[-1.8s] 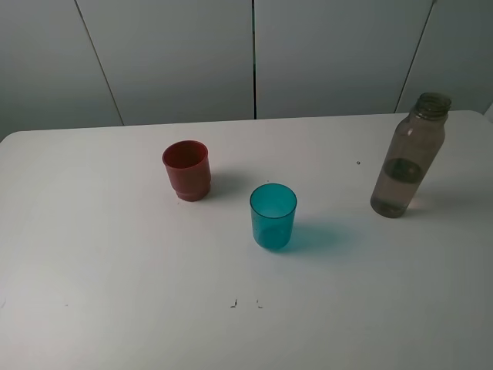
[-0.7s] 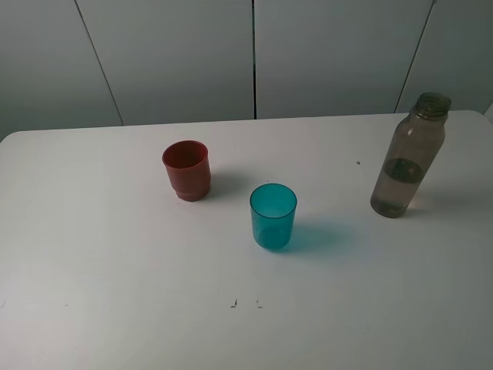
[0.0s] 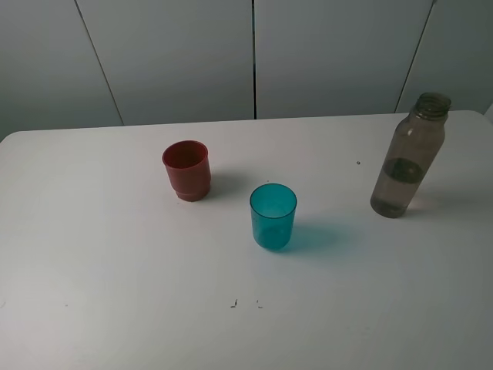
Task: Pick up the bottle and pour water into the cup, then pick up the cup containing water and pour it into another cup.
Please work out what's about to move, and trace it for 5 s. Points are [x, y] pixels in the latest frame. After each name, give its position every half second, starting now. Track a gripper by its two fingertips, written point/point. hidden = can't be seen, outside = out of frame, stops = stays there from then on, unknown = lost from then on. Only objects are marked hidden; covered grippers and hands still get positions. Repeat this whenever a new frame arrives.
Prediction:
black robot gripper: outside outside outside outside [480, 160]/[491, 158] [460, 186]/[491, 179] [421, 207]/[462, 195] [383, 211]/[424, 197] [376, 214]/[417, 202] [377, 212]/[419, 204] [382, 201]/[426, 196]

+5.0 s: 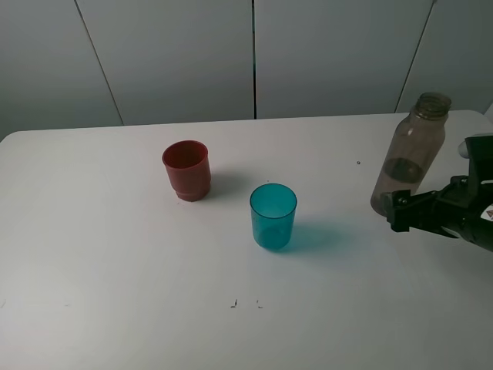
black robot gripper: [382, 200]/[427, 196] [380, 195]/[426, 192] [379, 189]/[425, 189] [375, 179]/[424, 180] [372, 173]/[424, 172] [368, 167]/[425, 163] [368, 167]/[425, 164] [368, 169]/[425, 166] [368, 164]/[423, 162] [374, 164]/[419, 163] [372, 165]/[415, 163]

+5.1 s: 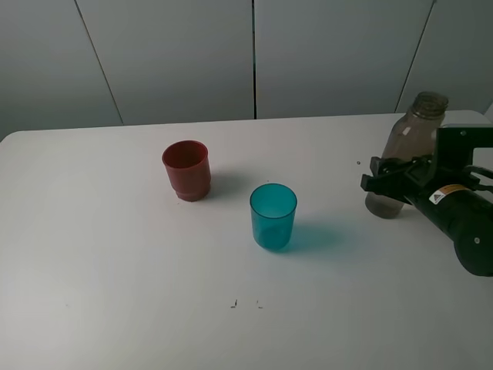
smoky transparent bottle: [405, 156] [401, 125] [358, 106] [335, 119] [318, 128] [318, 132] [320, 139] [324, 141] [322, 156] stops
black robot gripper: [371, 165]/[414, 163] [363, 137]/[408, 135] [328, 124]/[369, 112] [311, 141]/[346, 115] [298, 149]/[327, 120] [306, 154]/[327, 117] [317, 161]/[329, 119] [320, 162]/[332, 121] [321, 177]/[328, 136] [324, 178]/[323, 135] [325, 175]/[321, 132]

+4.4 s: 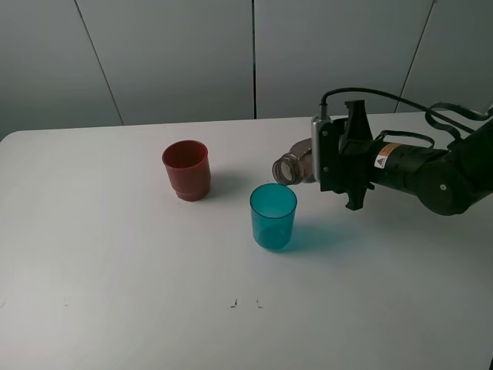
smoky transparent bottle: [322, 156] [320, 155] [319, 153] [317, 152] [318, 151] [318, 148] [316, 142] [317, 140] [316, 140] [316, 138] [315, 136]
black robot gripper: [324, 178]/[324, 135] [325, 175]/[321, 133] [326, 172]/[319, 130] [327, 169]/[317, 128] [328, 167]/[317, 126] [328, 163]/[317, 123] [326, 158]/[314, 118] [329, 155]/[313, 116] [330, 153]/[311, 115] [331, 150]/[309, 114] [331, 147]/[307, 112]

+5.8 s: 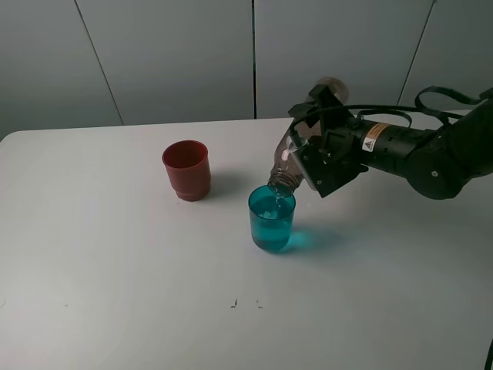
smoky transparent bottle: [309, 136] [308, 134] [306, 136] [323, 121] [342, 105] [353, 94] [355, 95] [350, 103] [350, 106] stops
black robot gripper: [326, 147]/[299, 113] [323, 146]/[299, 111] [312, 153]/[305, 113] [311, 140]/[330, 110] [315, 124]/[354, 107] [325, 109]/[365, 101] [327, 108]/[365, 103] [324, 115]/[361, 109] [324, 118]/[361, 112] [316, 122]/[364, 108] [319, 136]/[365, 121]

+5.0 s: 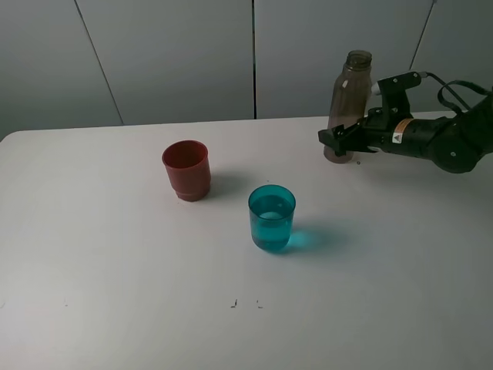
black robot gripper: [319, 136]/[365, 121] [340, 155]/[376, 141] [348, 176]/[389, 149] [326, 210]/[357, 175] [309, 221]/[337, 182] [292, 232]/[316, 189] [286, 241]/[306, 193] [284, 248]/[302, 197] [280, 251]/[299, 201] [268, 252]/[286, 202] [266, 246]/[285, 200]

